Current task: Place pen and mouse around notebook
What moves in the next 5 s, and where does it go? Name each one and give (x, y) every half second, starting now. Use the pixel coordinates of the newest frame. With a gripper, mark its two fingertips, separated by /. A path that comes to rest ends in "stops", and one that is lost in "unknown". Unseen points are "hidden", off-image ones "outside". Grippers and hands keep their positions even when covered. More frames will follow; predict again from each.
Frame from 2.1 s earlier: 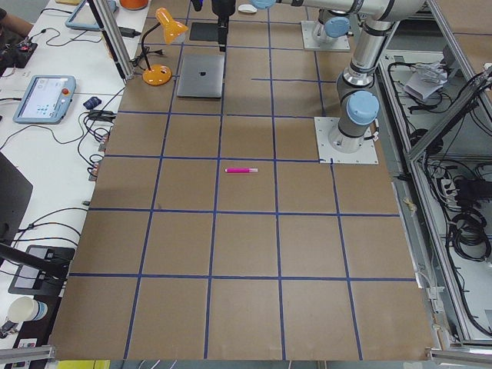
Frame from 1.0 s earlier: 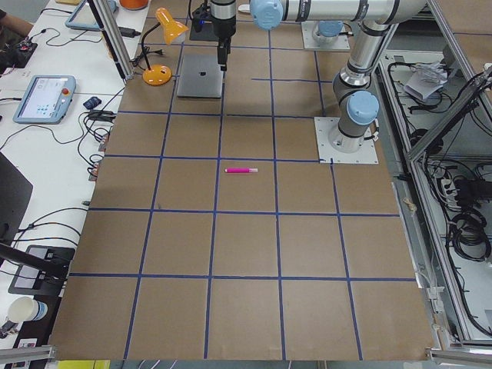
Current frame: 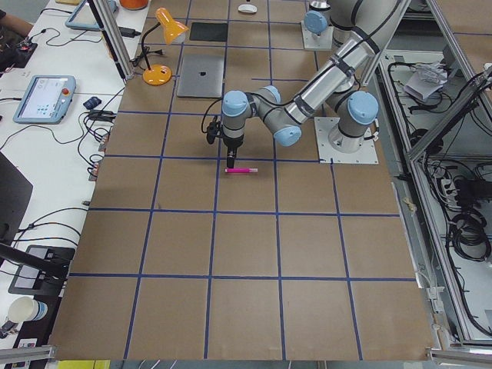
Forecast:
pink pen: (241, 171) (241, 171) (242, 170) (242, 169) (241, 159) (239, 136) (242, 104) (243, 91) (244, 79) stops
white computer mouse: (247, 8) (247, 8) (247, 8) (246, 8) (241, 6) (228, 3) (214, 10) (209, 19) (205, 28) stops
right gripper: (231, 168)/(231, 158) (237, 175)/(237, 164) (242, 178)/(242, 168) (244, 173)/(242, 167) (244, 161)/(242, 157) (242, 138)/(239, 135) (244, 106)/(240, 103) (245, 92)/(241, 90) (246, 79)/(242, 79) stops
left gripper: outside outside (247, 11)/(247, 5) (247, 11)/(247, 5) (242, 10)/(242, 4) (229, 7)/(229, 1) (215, 15)/(214, 8) (209, 23)/(209, 17) (204, 30)/(204, 25) stops

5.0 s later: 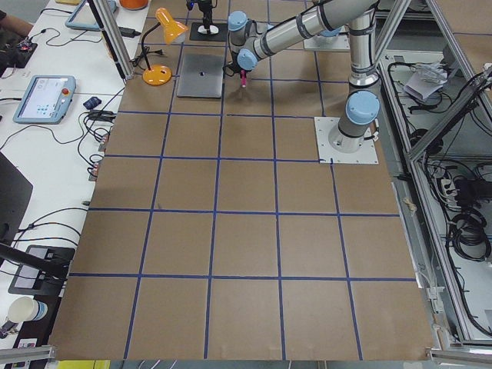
right gripper: (246, 78)/(241, 78) (247, 78)/(241, 78) (250, 76)/(239, 76) (249, 79)/(238, 80) (246, 82)/(238, 84) (242, 79)/(237, 83) (235, 64)/(234, 70) (230, 57)/(230, 64) (227, 55)/(227, 62) stops
left gripper: (208, 33)/(208, 25) (210, 19)/(209, 12) outside outside outside outside outside outside outside outside outside

